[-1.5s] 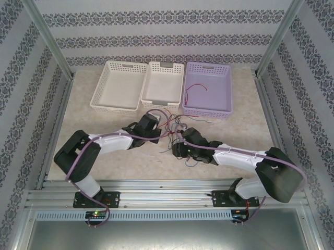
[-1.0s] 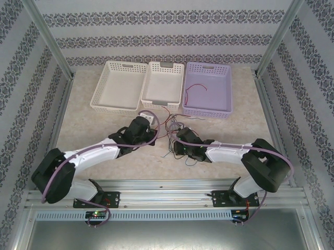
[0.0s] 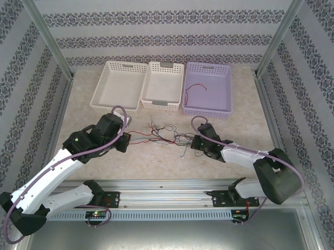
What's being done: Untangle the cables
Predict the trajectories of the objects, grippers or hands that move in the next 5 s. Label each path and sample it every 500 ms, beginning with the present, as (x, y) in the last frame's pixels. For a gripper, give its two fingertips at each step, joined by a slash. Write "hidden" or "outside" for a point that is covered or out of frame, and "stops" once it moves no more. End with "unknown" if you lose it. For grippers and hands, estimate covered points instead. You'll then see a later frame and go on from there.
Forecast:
red cable: (149, 137) (150, 135) (150, 134) (151, 132) (149, 135) (148, 137) (146, 139) (153, 142) (155, 143) (155, 146) (154, 151)
black cable: (171, 134) (170, 135) (168, 135) (167, 135) (171, 136) (175, 136) (178, 137) (171, 139) stops
red cable: (180, 141) (178, 142) (177, 143) (175, 144) (182, 143) (189, 142) (196, 142) (191, 145) stops
black cable: (185, 139) (183, 140) (182, 142) (180, 144) (185, 144) (191, 144) (196, 145) (189, 143) (189, 143) (188, 143) (186, 143)
blue cable: (164, 142) (164, 142) (164, 142) (164, 142) (172, 140) (181, 138) (189, 136) (184, 139) (187, 139) stops
blue cable: (190, 145) (188, 145) (187, 145) (185, 145) (190, 145) (196, 145) (201, 145) (198, 147) stops
robot's left gripper: (127, 137)/(127, 137) (119, 130)/(119, 130) (120, 132)/(120, 132) (135, 130)/(135, 130) (138, 130)/(138, 130) (125, 135)/(125, 135) (120, 136)/(120, 136) (131, 138)/(131, 138) (134, 139)/(134, 139) (135, 140)/(135, 140) (129, 143)/(129, 143)
robot's right gripper: (195, 141)/(195, 141) (204, 141)/(204, 141) (203, 138)/(204, 138) (172, 136)/(180, 134) (166, 139)/(166, 139) (191, 135)/(191, 135) (201, 135)/(201, 135) (174, 134)/(183, 132) (159, 134)/(166, 128) (155, 136)/(160, 131) (162, 129)/(162, 129)

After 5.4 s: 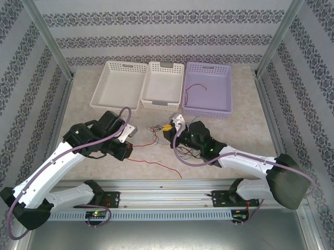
red cable: (153, 155) (156, 158) (160, 161) (159, 162) (166, 166) (186, 120) (203, 91) (212, 91) (211, 96) (206, 101) (202, 102)
black cable: (170, 139) (168, 138) (167, 136) (171, 130) (174, 126) (192, 129) (204, 133) (206, 135) (205, 136) (204, 134) (201, 129)
black cable: (184, 144) (182, 143) (181, 141) (183, 137) (185, 136) (192, 138) (197, 140) (197, 141) (197, 141) (197, 140) (196, 137)
blue cable: (198, 147) (198, 147) (199, 146) (199, 145) (201, 144) (204, 144) (205, 144) stops
robot's left gripper: (130, 152)/(130, 152) (137, 155)/(137, 155) (142, 158)/(142, 158) (141, 160)/(141, 160) (145, 161)/(145, 161) (152, 122)/(152, 122) (193, 77)/(193, 77) (197, 92)/(197, 92) (198, 97)/(200, 97) (195, 90)/(206, 92) (178, 94)/(191, 98)
robot's right gripper: (162, 129)/(162, 129) (154, 126)/(154, 126) (153, 120)/(153, 120) (166, 110)/(166, 110) (170, 107)/(170, 107) (199, 118)/(199, 118) (222, 123)/(222, 123) (225, 131)/(225, 131) (221, 133)/(221, 133) (220, 132)/(220, 132) (211, 111)/(211, 111)

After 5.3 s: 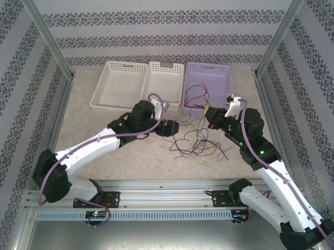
black cable: (198, 125) (190, 102) (185, 108) (180, 114) (175, 120) (174, 124) (172, 127) (172, 128) (171, 131) (163, 135) (148, 133)
red cable: (195, 143) (196, 141) (196, 142) (195, 143) (195, 144) (195, 144) (195, 144) (195, 144) (195, 144) (189, 144) (168, 147)
black cable: (196, 134) (193, 121) (190, 125) (187, 128) (184, 132) (183, 133) (183, 135) (183, 134) (183, 134) (181, 134) (173, 135)
blue cable: (188, 135) (188, 134) (188, 136) (187, 137) (186, 138) (186, 138) (186, 138) (186, 138) (186, 138) (180, 138) (163, 142)
blue cable: (209, 145) (207, 144) (207, 145) (206, 147) (206, 147) (206, 147) (206, 147) (206, 147) (206, 147) (199, 148) (177, 154)
robot's left gripper: (166, 121)/(179, 125) (170, 139)/(180, 145) (165, 132)/(174, 139) (166, 128)/(177, 138) (167, 124)/(178, 134) (160, 123)/(170, 130) (163, 122)/(173, 131) (169, 125)/(172, 128) (164, 128)/(164, 128) (147, 134)/(147, 134) (126, 123)/(126, 123)
robot's right gripper: (206, 107)/(206, 107) (197, 81)/(197, 81) (181, 89)/(181, 89) (175, 100)/(175, 100) (170, 109)/(170, 109) (171, 116)/(171, 116) (169, 121)/(169, 121) (167, 125)/(167, 125) (180, 117)/(180, 117) (191, 121)/(191, 121) (204, 125)/(204, 125)

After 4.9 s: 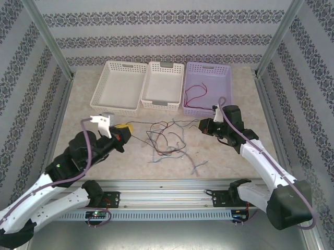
black cable: (151, 133) (137, 132) (132, 124) (137, 114) (138, 111) (135, 102) (131, 100) (116, 106) (122, 108) (123, 110) (104, 114)
red cable: (172, 145) (153, 153) (141, 157) (142, 156) (142, 155) (153, 136) (163, 123) (161, 133) (146, 141) (145, 140) (152, 139)
black cable: (173, 134) (174, 140) (167, 144) (157, 145) (159, 142) (161, 132) (166, 127) (163, 131) (156, 136) (162, 134) (164, 130)
blue cable: (166, 141) (150, 147) (141, 150) (141, 149) (138, 149) (143, 146) (152, 138) (159, 131) (151, 136) (152, 135) (156, 134)
blue cable: (182, 153) (156, 161) (142, 166) (142, 165) (141, 165) (151, 162) (158, 144) (162, 141) (151, 147) (150, 146) (155, 143)
robot's left gripper: (131, 126)/(132, 126) (112, 117)/(112, 117) (125, 99)/(125, 99) (130, 83)/(130, 83) (133, 81)/(133, 81) (117, 74)/(117, 74) (106, 76)/(106, 76) (92, 79)/(92, 79) (105, 85)/(105, 85) (110, 81)/(110, 81) (97, 72)/(97, 72)
robot's right gripper: (199, 125)/(199, 125) (220, 127)/(220, 127) (205, 126)/(205, 126) (162, 153)/(168, 148) (136, 162)/(143, 154) (151, 144)/(151, 144) (164, 124)/(164, 124) (178, 136)/(184, 135) (172, 137)/(178, 135) (149, 153)/(155, 148) (153, 149)/(157, 147)

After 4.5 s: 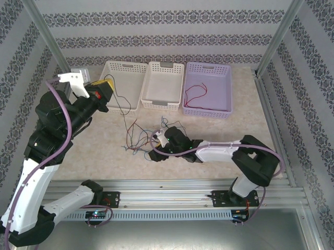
black cable: (123, 110) (104, 114) (85, 117) (94, 101) (138, 72) (163, 66) (173, 59) (171, 52) (169, 65) (167, 82) (166, 93)
red cable: (145, 140) (152, 139) (158, 138) (163, 137) (165, 136) stops
black cable: (162, 134) (164, 130) (166, 126) (166, 125) (164, 127) stops
blue cable: (152, 135) (156, 134) (159, 132) stops
blue cable: (150, 146) (155, 143) (160, 140) (165, 139) (168, 140) stops
robot's left gripper: (110, 81)/(110, 81) (97, 72)/(97, 72) (48, 66)/(48, 66) (83, 57)/(83, 57) (128, 42)/(128, 42) (163, 22)/(163, 22) (166, 21)/(166, 21) (161, 5)/(161, 5) (166, 23)/(166, 23) (168, 66)/(168, 66) (160, 81)/(165, 81)
robot's right gripper: (149, 154)/(156, 148) (153, 149)/(157, 147) (159, 143)/(161, 142) (168, 144)/(175, 142) (184, 136)/(194, 131) (193, 145)/(203, 139) (193, 150)/(202, 143) (192, 150)/(202, 143) (192, 151)/(202, 144) stops

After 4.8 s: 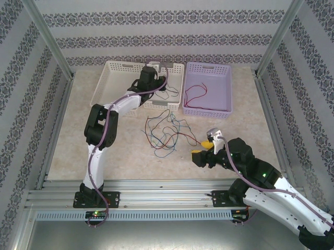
blue cable: (168, 140) (168, 140) (168, 140) (168, 140) (168, 140) (168, 140) (168, 138) (168, 137) (173, 134) (175, 132) (176, 131)
robot's left gripper: (163, 79)/(163, 79) (158, 82)/(168, 82) (143, 76)/(159, 77) (121, 100)/(140, 100) (113, 94)/(134, 94) (114, 94)/(134, 94) (116, 95)/(137, 96) (129, 100)/(147, 102) (156, 101)/(160, 102) (167, 103)/(169, 103) (177, 115)/(180, 118)
robot's right gripper: (191, 152)/(201, 144) (190, 154)/(200, 146) (182, 151)/(193, 145) (160, 146)/(172, 143) (154, 140)/(165, 139) (159, 140)/(165, 140) (164, 135)/(164, 135) (165, 127)/(165, 127) (174, 127)/(174, 127) (183, 124)/(183, 124) (188, 122)/(188, 122)

